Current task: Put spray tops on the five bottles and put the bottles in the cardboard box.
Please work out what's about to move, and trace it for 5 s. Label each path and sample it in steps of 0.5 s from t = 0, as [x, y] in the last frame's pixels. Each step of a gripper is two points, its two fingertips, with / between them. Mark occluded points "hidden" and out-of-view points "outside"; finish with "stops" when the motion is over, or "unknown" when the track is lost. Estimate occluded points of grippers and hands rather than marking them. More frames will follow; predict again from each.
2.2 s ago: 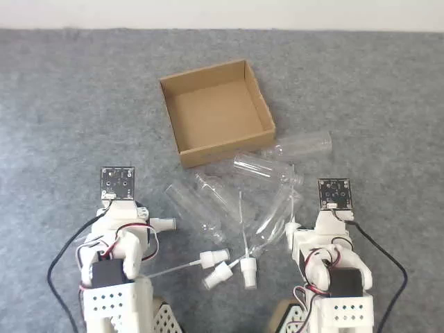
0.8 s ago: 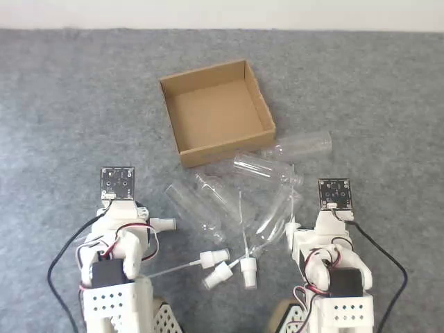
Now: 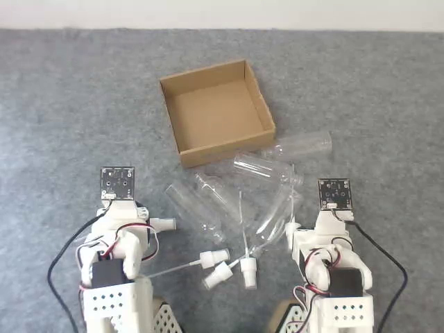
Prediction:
clear plastic bottle: [299, 146] [299, 146] [299, 146] [299, 146] [299, 146] [299, 146] [298, 147] [297, 148] [296, 150] [300, 158] [308, 166]
clear plastic bottle: [276, 219] [276, 219] [276, 219] [276, 219] [276, 219] [276, 219] [276, 219] [276, 219] [276, 219] [274, 224] [272, 229]
white spray top: [248, 261] [248, 261] [248, 261] [248, 261] [248, 261] [248, 261] [248, 261] [248, 261] [248, 261] [242, 266] [238, 270]
white spray top: [228, 268] [228, 268] [228, 268] [228, 268] [228, 268] [228, 268] [228, 268] [228, 268] [228, 268] [222, 271] [217, 273]
left gripper: [129, 200]/[135, 200] [128, 196]/[135, 197] [128, 193]/[134, 194] [132, 196]/[138, 197] [128, 192]/[155, 195] [128, 191]/[159, 194] stops
right gripper: [305, 229]/[312, 229] [305, 229]/[312, 229] [305, 229]/[312, 229] [306, 209]/[318, 210] [315, 179]/[333, 175] [313, 161]/[335, 152] [307, 153]/[329, 138] [299, 155]/[318, 135] [292, 157]/[308, 132] [292, 168]/[306, 140] [299, 178]/[313, 150]

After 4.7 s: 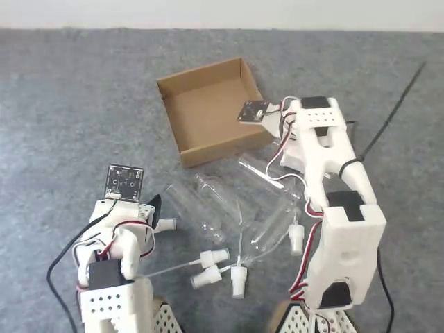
clear plastic bottle: [302, 162] [311, 168] [315, 170] [315, 169] [316, 168] [316, 167] [316, 166] [316, 166] [320, 166] [326, 169] [319, 178]
right gripper: [295, 174]/[309, 146] [301, 181]/[316, 153] [302, 181]/[320, 154] [300, 176]/[321, 152] [298, 172]/[323, 150] [296, 166]/[323, 147] [296, 162]/[323, 144] [296, 162]/[323, 144] [295, 164]/[323, 147] [302, 162]/[330, 146] [299, 167]/[327, 152]

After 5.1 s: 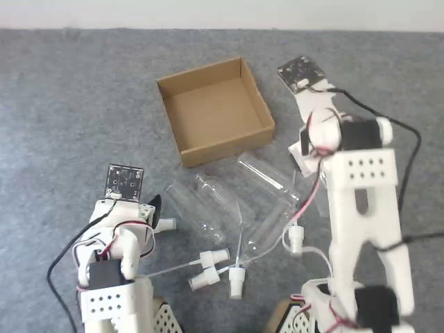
clear plastic bottle: [317, 180] [307, 174] [305, 178] [309, 178] [314, 178] [317, 178] [317, 178] [317, 178] [315, 178] [302, 179] [286, 176]
left gripper: [128, 191]/[159, 194] [128, 191]/[159, 194] [129, 194]/[160, 200] [130, 200]/[156, 210] [131, 205]/[152, 221] [138, 211]/[154, 232] [145, 212]/[157, 232] [148, 218]/[156, 233] [148, 221]/[153, 231] [145, 211]/[153, 220] [140, 180]/[150, 185]
right gripper: [298, 168]/[327, 153] [288, 153]/[323, 148] [291, 152]/[327, 153] [297, 151]/[333, 153] [303, 150]/[338, 152] [307, 149]/[341, 152] [307, 149]/[341, 152] [307, 149]/[341, 152] [303, 150]/[338, 151] [287, 153]/[321, 151] [268, 152]/[301, 147]

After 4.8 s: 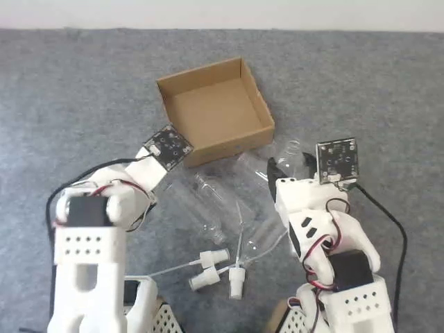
clear plastic bottle: [289, 180] [283, 169] [256, 180] [230, 192] [222, 200] [218, 202] [217, 203] [220, 200] stops
white spray top: hidden hidden hidden [104, 125] [131, 123] [154, 127] [174, 134] [189, 145] [198, 161] [203, 172] [203, 172]
left gripper: [144, 197]/[153, 205] [135, 155]/[146, 156] [111, 134]/[130, 130] [87, 112]/[115, 105] [114, 109]/[143, 104] [137, 111]/[166, 110] [158, 121]/[186, 120] [175, 129]/[202, 131] [180, 133]/[213, 139] [154, 130]/[194, 133] [119, 125]/[154, 118]
right gripper: [271, 157]/[305, 152] [262, 144]/[295, 139] [234, 162]/[265, 150] [206, 180]/[234, 162] [196, 194]/[219, 170] [191, 198]/[213, 172] [190, 199]/[211, 173] [193, 196]/[214, 170] [194, 193]/[216, 168] stops

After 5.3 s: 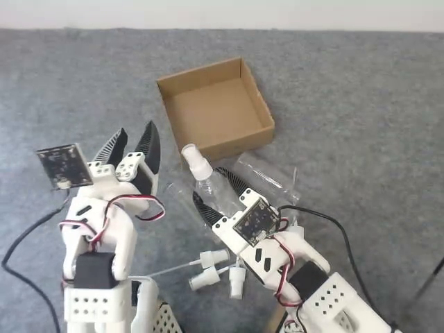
clear plastic bottle: [219, 196] [220, 196] [221, 195] [223, 193] [216, 200] [220, 202] [223, 201] [224, 199] [224, 185] [218, 157] [211, 129]
white spray top: [203, 172] [206, 173] [209, 172] [211, 171] [202, 179] [209, 181] [215, 183] [216, 182] [220, 168] [213, 140] [205, 111]
left gripper: [123, 127]/[151, 120] [143, 135]/[173, 133] [156, 142]/[187, 143] [143, 141]/[173, 140] [148, 141]/[177, 142] [168, 147]/[198, 154] [174, 151]/[203, 158] [142, 147]/[172, 149] [101, 147]/[131, 141] [96, 160]/[127, 153] [92, 172]/[122, 164]
right gripper: [194, 191]/[216, 167] [194, 190]/[217, 166] [196, 188]/[219, 165] [198, 186]/[222, 163] [187, 193]/[211, 166] [191, 195]/[216, 166] [194, 195]/[221, 166] [196, 190]/[225, 164] [198, 173]/[230, 150] [191, 147]/[223, 124] [184, 121]/[216, 98]

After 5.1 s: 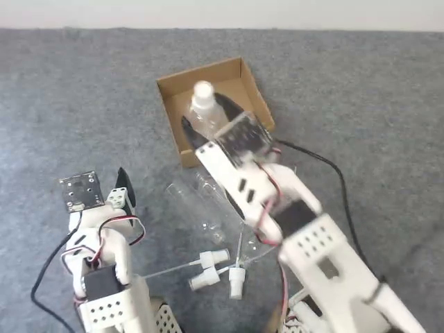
clear plastic bottle: [210, 123] [191, 99] [187, 87] [182, 84] [179, 85] [176, 86] [178, 87] stops
white spray top: [204, 105] [184, 78] [178, 65] [172, 61] [167, 62] [165, 62] [169, 62] stops
right gripper: [182, 116]/[214, 93] [169, 95]/[198, 77] [167, 81]/[195, 67] [160, 76]/[189, 62] [156, 76]/[186, 63] [154, 78]/[183, 64] [157, 82]/[188, 67] [158, 83]/[191, 68] [162, 87]/[194, 73] [169, 93]/[198, 79] [173, 97]/[201, 83]

